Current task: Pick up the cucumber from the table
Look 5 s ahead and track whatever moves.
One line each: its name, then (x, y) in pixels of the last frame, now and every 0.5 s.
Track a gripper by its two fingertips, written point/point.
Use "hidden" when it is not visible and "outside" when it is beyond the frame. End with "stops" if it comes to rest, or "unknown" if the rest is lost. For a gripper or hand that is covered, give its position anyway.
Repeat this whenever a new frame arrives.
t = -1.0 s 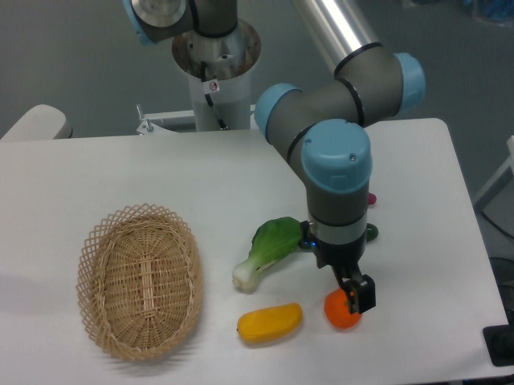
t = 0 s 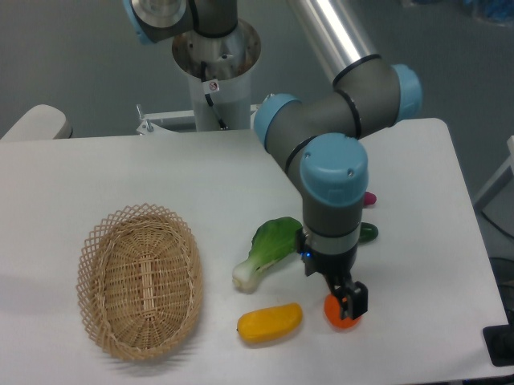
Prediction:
dark green cucumber: (338, 237) (338, 237) (338, 237) (338, 237) (338, 237) (338, 237) (338, 237) (341, 239) (350, 244) (349, 256) (319, 274)
gripper: (348, 311)/(316, 272) (316, 320)/(286, 282) (336, 301)/(311, 261) (361, 283)/(341, 242) (363, 274)/(349, 233) (356, 260)/(342, 223) (353, 249)/(340, 213) (349, 244)/(343, 226) (362, 244)/(358, 234) (359, 258)/(355, 246) (327, 277)/(321, 265)

